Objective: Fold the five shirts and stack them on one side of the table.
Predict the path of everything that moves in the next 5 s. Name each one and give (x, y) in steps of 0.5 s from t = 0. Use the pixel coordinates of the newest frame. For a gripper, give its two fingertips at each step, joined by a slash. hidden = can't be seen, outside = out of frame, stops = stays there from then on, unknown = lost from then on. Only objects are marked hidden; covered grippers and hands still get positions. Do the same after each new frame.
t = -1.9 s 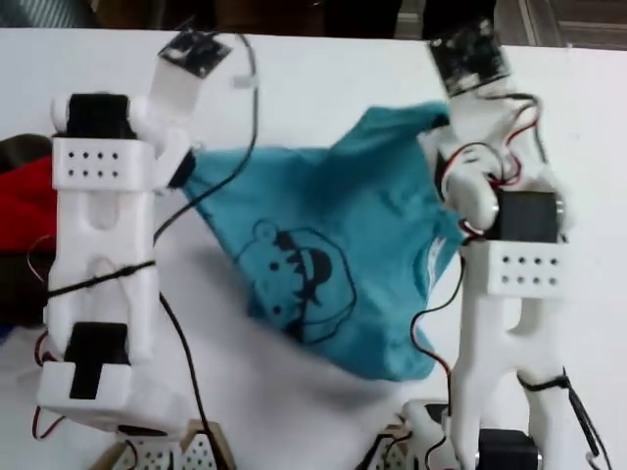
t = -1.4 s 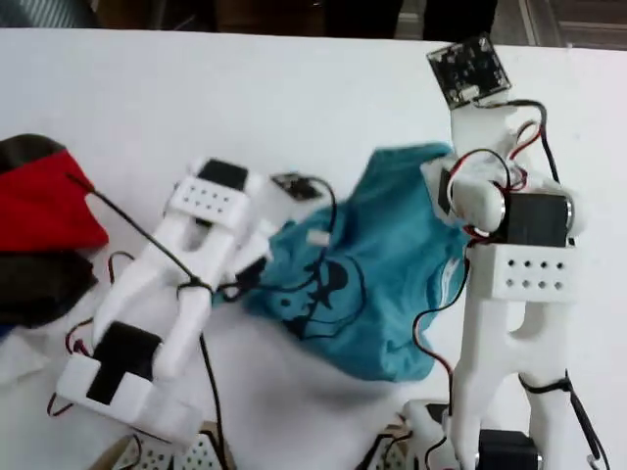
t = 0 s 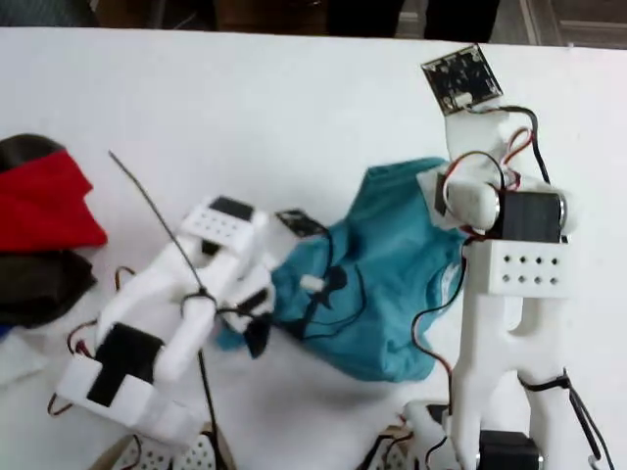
teal printed T-shirt: (363, 279) (363, 279) (363, 279) (363, 276) (356, 254) (366, 209) (380, 186) (382, 202) (379, 239) (379, 279) (378, 281)
left gripper: (256, 357)/(225, 335) (248, 355)/(228, 339) (240, 352)/(230, 343) (233, 320)/(226, 314) (217, 245)/(210, 238) (194, 182)/(186, 176) (149, 147)/(142, 141) (123, 162)/(116, 155) (112, 200)/(105, 191) (95, 238)/(89, 228) (103, 221)/(97, 212)
right gripper: (441, 209)/(449, 205) (441, 209)/(449, 205) (441, 209)/(449, 205) (441, 209)/(449, 205) (455, 167)/(463, 164) (516, 68)/(526, 66) (576, 29)/(587, 28) (608, 53)/(619, 52) (616, 125)/(625, 125) (620, 220)/(625, 218) (602, 186)/(613, 186)

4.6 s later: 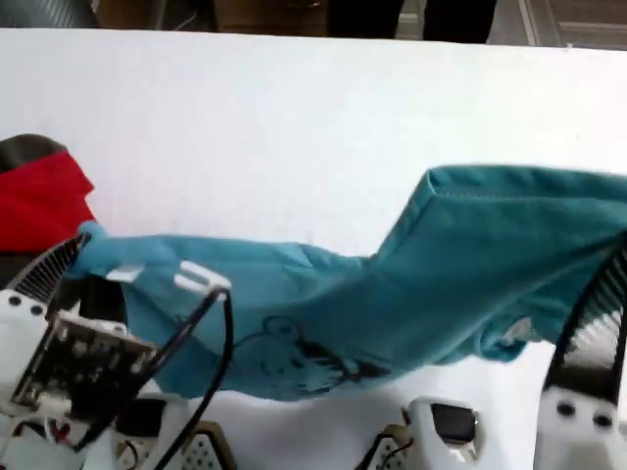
teal printed T-shirt: (379, 287) (377, 279) (330, 186) (327, 203) (323, 221) (321, 231) (321, 236) (322, 241) (322, 245) stops
left gripper: (92, 246)/(86, 236) (106, 215)/(100, 207) (166, 116)/(158, 111) (179, 148)/(171, 143) (191, 180)/(184, 175) (185, 195)/(178, 190) (180, 219)/(173, 214) (177, 246)/(170, 241) (174, 273)/(166, 268) (153, 232)/(130, 223) (190, 209)/(171, 203)
right gripper: (621, 239)/(625, 237) (598, 173)/(610, 173) (486, 22)/(496, 19) (462, 76)/(471, 74) (438, 131)/(446, 129) (438, 153)/(446, 151) (440, 186)/(448, 185) (441, 224)/(449, 224) (442, 263)/(450, 263) (445, 265)/(461, 267) (420, 220)/(439, 218)

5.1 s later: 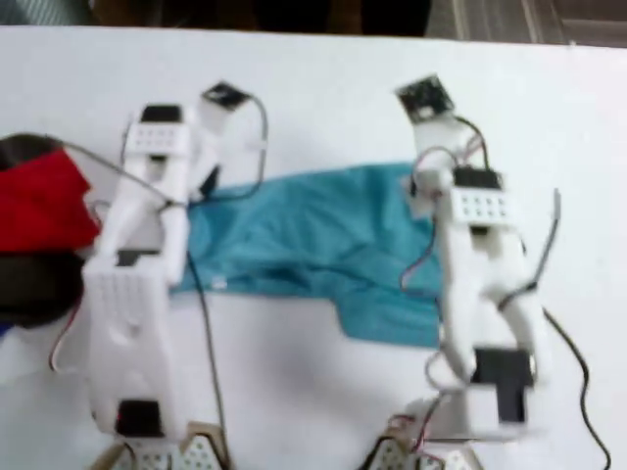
left gripper: (201, 206)/(184, 201) (179, 201)/(171, 197) (182, 177)/(169, 175) (190, 211)/(177, 207) (191, 248)/(180, 243) (180, 270)/(170, 264) stops
right gripper: (413, 209)/(433, 206) (416, 200)/(428, 199) (432, 184)/(441, 184) (433, 230)/(443, 230) (424, 273)/(435, 272) (407, 289)/(419, 288) (381, 277)/(394, 273) (374, 292)/(386, 288) (367, 272)/(381, 268) (348, 284)/(360, 279) (384, 251)/(398, 247)

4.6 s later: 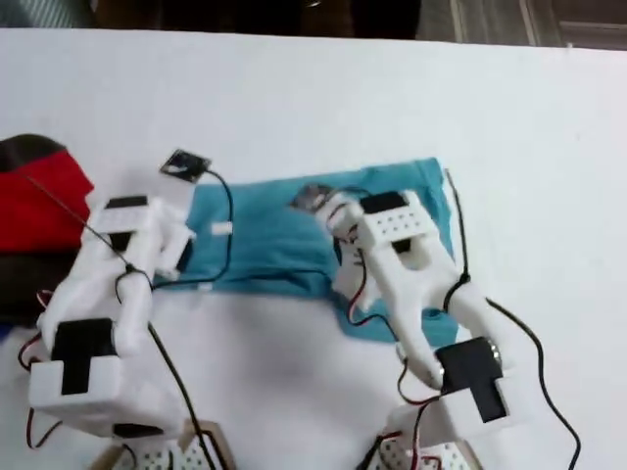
right gripper: (344, 286)/(356, 281) (394, 242)/(409, 239) (415, 212)/(432, 211) (419, 197)/(436, 198) (434, 201)/(443, 202) (441, 213)/(449, 215) (409, 232)/(422, 227) (364, 297)/(379, 286) (356, 312)/(366, 305) (363, 315)/(373, 307) (362, 332)/(375, 322)

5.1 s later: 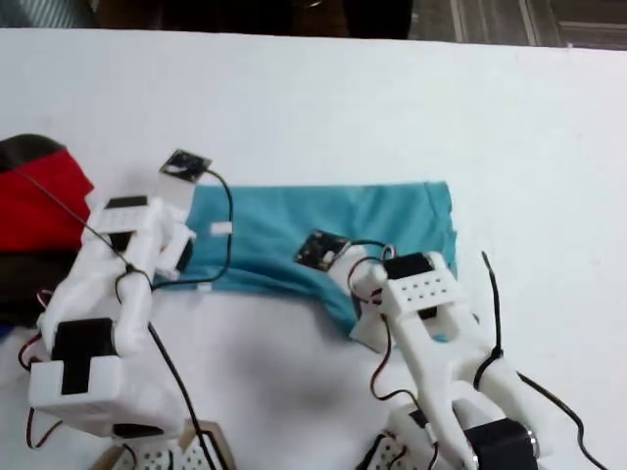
teal printed T-shirt: (322, 251) (322, 252) (322, 250) (317, 243) (307, 229) stops
right gripper: (362, 336)/(375, 326) (370, 350)/(379, 344) (364, 330)/(372, 325) (377, 291)/(385, 286) (375, 222)/(383, 217) (392, 185)/(400, 180) (396, 206)/(405, 198) (366, 203)/(378, 192) (343, 206)/(355, 196) (383, 227)/(394, 220) (423, 248)/(434, 244)

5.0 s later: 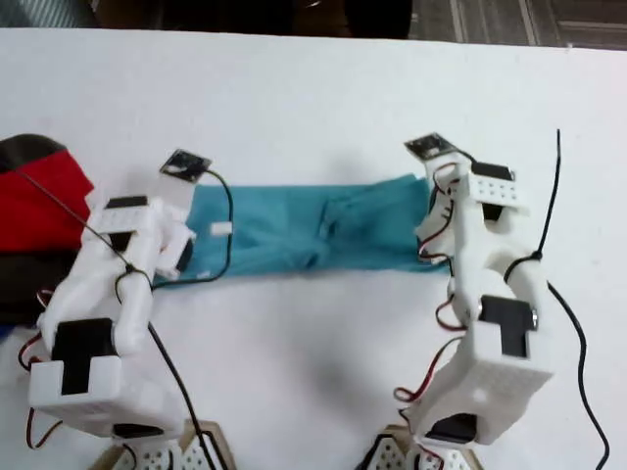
left gripper: (177, 274)/(168, 268) (177, 274)/(168, 268) (177, 274)/(168, 268) (177, 274)/(168, 268) (177, 274)/(168, 268) (177, 274)/(168, 268) (177, 274)/(168, 268) (174, 247)/(153, 243) (195, 226)/(144, 226) (195, 236)/(146, 233) (179, 238)/(164, 234)
right gripper: (423, 248)/(434, 244) (384, 238)/(394, 234) (310, 248)/(319, 242) (304, 252)/(314, 246) (315, 235)/(324, 229) (394, 277)/(403, 276) (474, 319)/(482, 322) stops

